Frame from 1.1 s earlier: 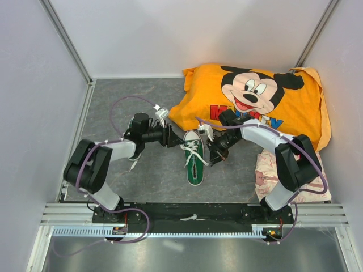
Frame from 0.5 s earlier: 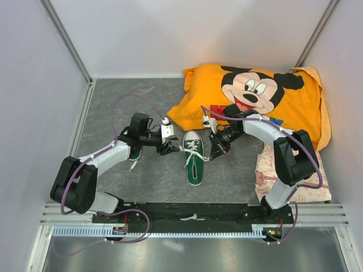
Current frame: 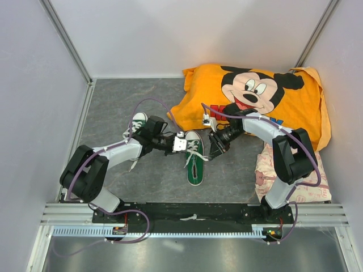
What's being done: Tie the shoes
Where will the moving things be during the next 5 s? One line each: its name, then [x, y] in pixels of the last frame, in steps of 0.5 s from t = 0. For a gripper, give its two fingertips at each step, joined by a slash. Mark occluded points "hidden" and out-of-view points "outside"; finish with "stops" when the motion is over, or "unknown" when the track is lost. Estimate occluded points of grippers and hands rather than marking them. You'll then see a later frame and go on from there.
robot's left gripper: [187, 149]/[187, 152] [185, 151]/[185, 151] [179, 152]/[179, 152] [170, 154]/[170, 154] [168, 155]/[168, 155] [168, 156]/[168, 156] [168, 157]/[168, 157] [166, 158]/[165, 163] [175, 139]/[175, 147] [186, 141]/[185, 147] [189, 145]/[188, 152]
robot's right gripper: [209, 159]/[210, 158] [209, 153]/[210, 151] [206, 150]/[208, 149] [202, 143]/[204, 141] [200, 148]/[202, 146] [197, 149]/[200, 148] [195, 153]/[198, 152] [198, 150]/[198, 150] [200, 153]/[200, 153] stops

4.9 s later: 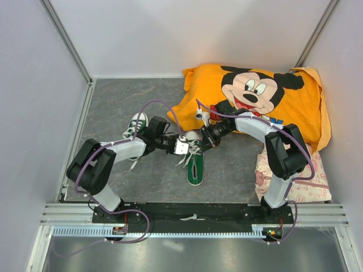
robot's left gripper: [189, 145]/[188, 151] [189, 145]/[188, 151] [189, 146]/[189, 146] [186, 146]/[186, 146] [183, 146]/[183, 146] [182, 146]/[182, 146] [184, 147]/[184, 149] [177, 142]/[176, 153] [178, 153]/[179, 165] [167, 126]/[175, 138] [146, 122]/[161, 127]
robot's right gripper: [200, 152]/[200, 152] [200, 152]/[200, 152] [202, 153]/[202, 153] [206, 155]/[206, 155] [206, 156]/[206, 156] [207, 156]/[207, 156] [205, 156]/[205, 156] [204, 154]/[204, 154] [204, 155]/[208, 151] [216, 141]/[224, 137] [242, 131]/[257, 127]

